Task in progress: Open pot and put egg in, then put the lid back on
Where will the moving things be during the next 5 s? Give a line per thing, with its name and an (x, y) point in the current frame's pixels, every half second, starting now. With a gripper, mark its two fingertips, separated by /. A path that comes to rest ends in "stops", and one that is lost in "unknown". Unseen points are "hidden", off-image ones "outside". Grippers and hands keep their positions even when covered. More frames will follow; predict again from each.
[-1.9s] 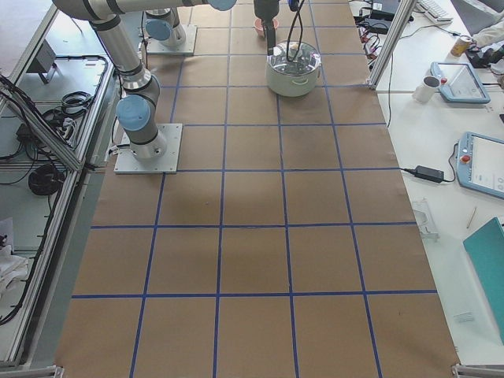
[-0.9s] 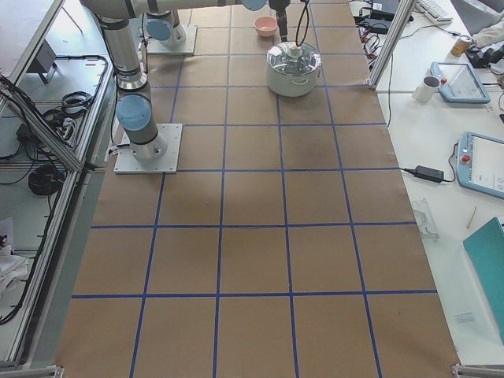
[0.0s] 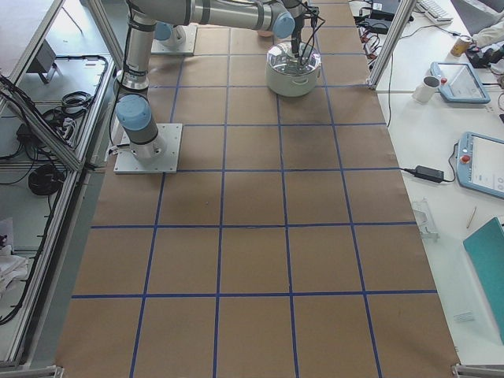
glass pot lid: (294, 57) (294, 57) (294, 57) (293, 56) (293, 54) (294, 61) (296, 78) (294, 91) (283, 93) (272, 92) (271, 93)
robot's left gripper: outside outside outside outside outside outside outside/(282, 5) (288, 5)/(286, 15) (274, 4)/(274, 13) (266, 12)/(266, 22) (264, 21)/(264, 29)
robot's right gripper: (299, 43)/(298, 57) (299, 45)/(296, 59) (297, 45)/(295, 58) (297, 47)/(295, 56) (295, 44)/(294, 52) (297, 45)/(297, 53) (300, 61)/(301, 69) (298, 80)/(300, 89) (289, 81)/(291, 90) (277, 78)/(278, 87) (275, 79)/(277, 89)

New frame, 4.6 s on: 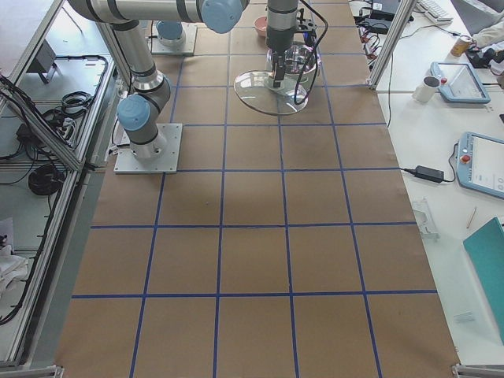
brown egg: (265, 29) (265, 29) (265, 29) (265, 29) (265, 29) hidden hidden hidden (298, 56) (298, 60) (298, 65)
robot's left gripper: (265, 15)/(265, 24) (263, 23)/(263, 31) (263, 28)/(263, 37) (262, 31)/(262, 38) (262, 34)/(262, 38) (262, 32)/(262, 36) (264, 21)/(263, 25) (278, 21)/(277, 26) (293, 49)/(291, 54) (297, 62)/(294, 68) (296, 68)/(293, 73)

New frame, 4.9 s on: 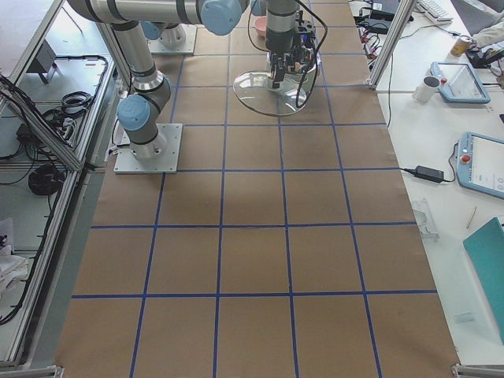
glass pot lid: (270, 93) (271, 91) (276, 85) (283, 70) (289, 56) (292, 50) (293, 51) (295, 51) (294, 53) stops
robot's left gripper: (296, 68)/(293, 73) (294, 56)/(289, 65) (267, 14)/(261, 24) outside/(249, 6) outside stops
robot's right gripper: (275, 78)/(276, 88) (275, 78)/(276, 88) (278, 73)/(280, 83) (288, 51)/(289, 61) (295, 39)/(294, 47) (295, 39)/(294, 47) (293, 40)/(294, 48) (296, 41)/(297, 49) (296, 42)/(297, 50) stops

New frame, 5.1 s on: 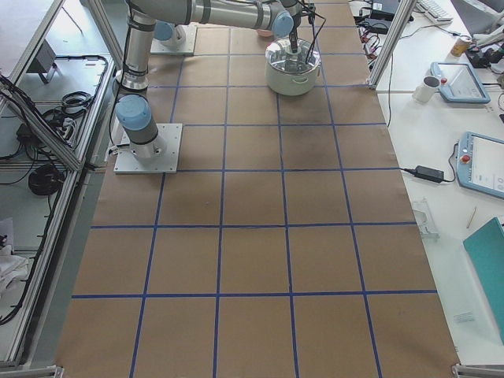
robot's right gripper: (294, 45)/(295, 53) (294, 45)/(295, 53) (295, 45)/(295, 53) (295, 45)/(296, 53) (294, 45)/(295, 53) (295, 42)/(296, 54) (300, 39)/(304, 55) (283, 37)/(288, 54) (265, 33)/(270, 49) (268, 38)/(273, 54) (268, 38)/(273, 54)

